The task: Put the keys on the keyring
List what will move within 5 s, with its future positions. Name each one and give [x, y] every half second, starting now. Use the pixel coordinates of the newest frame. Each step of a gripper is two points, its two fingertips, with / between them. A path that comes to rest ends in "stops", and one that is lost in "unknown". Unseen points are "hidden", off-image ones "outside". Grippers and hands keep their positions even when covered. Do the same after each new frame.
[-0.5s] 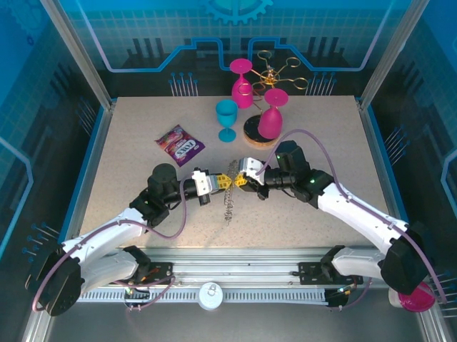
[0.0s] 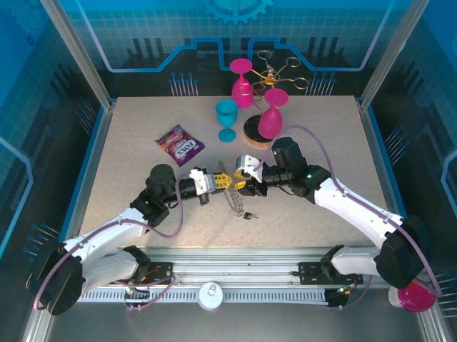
large metal keyring with keys: [231, 188] [231, 188] [232, 189] [232, 189] [232, 187] [229, 184] [229, 184] [230, 185] [231, 184] [238, 180] [231, 179]
robot's left gripper: [232, 180]/[232, 180] [232, 179]/[232, 179] [232, 180]/[232, 181] [232, 179]/[232, 180] [232, 178]/[232, 178] [232, 175]/[232, 175] [231, 175]/[231, 175] [231, 177]/[231, 177] [231, 176]/[231, 176] [229, 167]/[233, 183] [181, 136]/[206, 148]
robot's right gripper: [234, 186]/[235, 178] [238, 182]/[238, 178] [234, 182]/[234, 179] [238, 185]/[239, 176] [234, 189]/[236, 177] [229, 186]/[231, 176] [236, 181]/[237, 180] [236, 180]/[236, 179] [240, 172]/[240, 171] [245, 167]/[245, 167] [238, 170]/[238, 170]

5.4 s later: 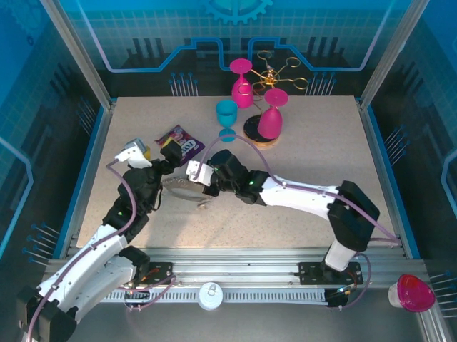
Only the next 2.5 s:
large metal keyring with keys: [186, 189] [220, 177] [228, 174] stops
robot's left gripper: [148, 147]/[171, 139] [147, 151]/[170, 142] [146, 152]/[174, 149] [137, 166]/[164, 163] [151, 169]/[176, 170] [147, 158]/[172, 158]
robot's right gripper: [196, 176]/[196, 176] [238, 172]/[238, 171] [284, 171]/[287, 163] [300, 167]/[313, 163] [297, 163]/[312, 160] [298, 160]/[314, 158]

